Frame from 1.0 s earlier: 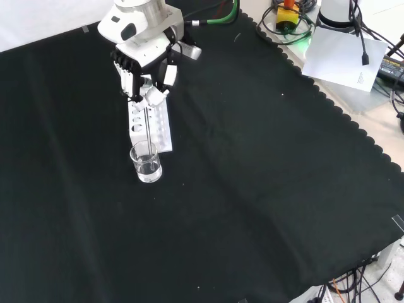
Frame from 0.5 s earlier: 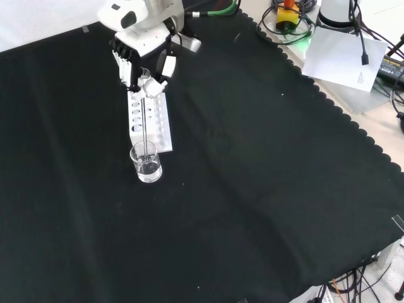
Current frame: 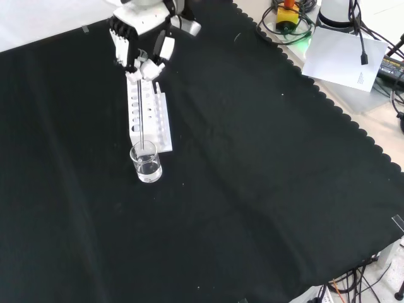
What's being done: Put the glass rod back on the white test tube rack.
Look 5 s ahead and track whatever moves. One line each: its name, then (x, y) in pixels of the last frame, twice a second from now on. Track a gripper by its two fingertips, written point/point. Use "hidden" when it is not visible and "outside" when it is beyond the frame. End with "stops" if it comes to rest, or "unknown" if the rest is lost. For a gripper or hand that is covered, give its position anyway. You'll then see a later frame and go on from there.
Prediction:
glass rod: (141, 112) (136, 91) (132, 72) (129, 57) (131, 41) (134, 48) (134, 56) (133, 57) (133, 63) (135, 75) (135, 83)
white-tipped robot gripper: (135, 80)/(144, 78) (129, 55)/(138, 54) (125, 34)/(133, 35) (122, 20)/(131, 21) (125, 4)/(133, 6) (128, 13)/(136, 14) (128, 23)/(136, 23) (124, 22)/(133, 23) (125, 30)/(134, 30) (128, 43)/(136, 43) (129, 54)/(137, 53)

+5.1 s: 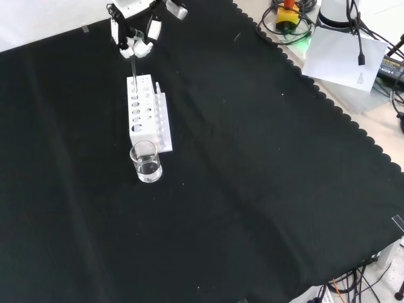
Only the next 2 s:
white-tipped robot gripper: (129, 56)/(137, 55) (128, 61)/(136, 60) (127, 61)/(136, 60) (122, 57)/(138, 56) (116, 53)/(141, 51)

